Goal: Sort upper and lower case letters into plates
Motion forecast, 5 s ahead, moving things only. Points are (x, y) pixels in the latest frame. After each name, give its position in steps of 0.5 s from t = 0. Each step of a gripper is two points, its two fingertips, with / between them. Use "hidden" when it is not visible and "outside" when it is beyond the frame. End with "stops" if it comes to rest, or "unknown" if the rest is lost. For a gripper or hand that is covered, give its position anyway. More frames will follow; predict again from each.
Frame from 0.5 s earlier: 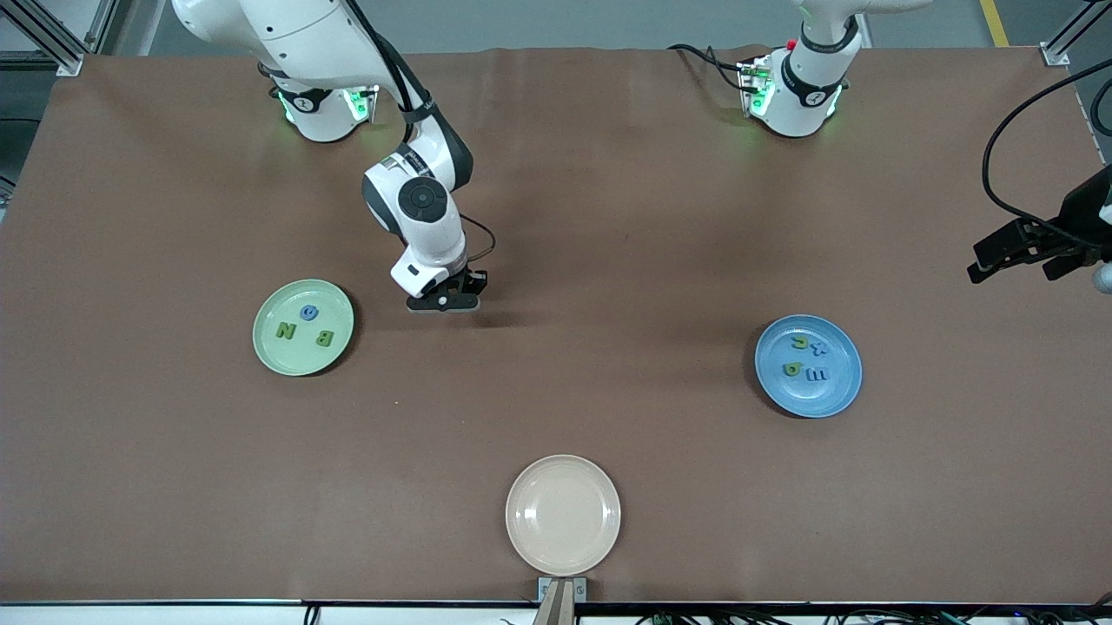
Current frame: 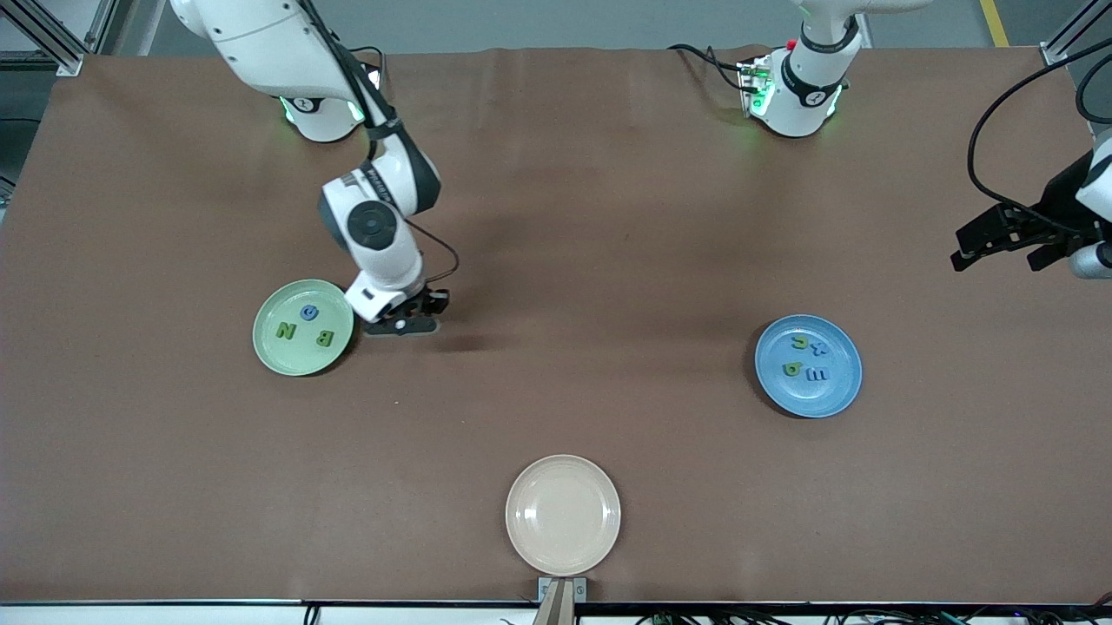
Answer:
robot's right gripper: (408, 318)/(425, 317) (304, 337)/(322, 334) (267, 338)/(285, 335) (279, 337)/(300, 335) (246, 342)/(294, 337) (154, 329)/(211, 328) (102, 312)/(164, 313) (90, 314)/(153, 315) (93, 301)/(157, 302) (95, 298)/(158, 298) (85, 273)/(150, 273)

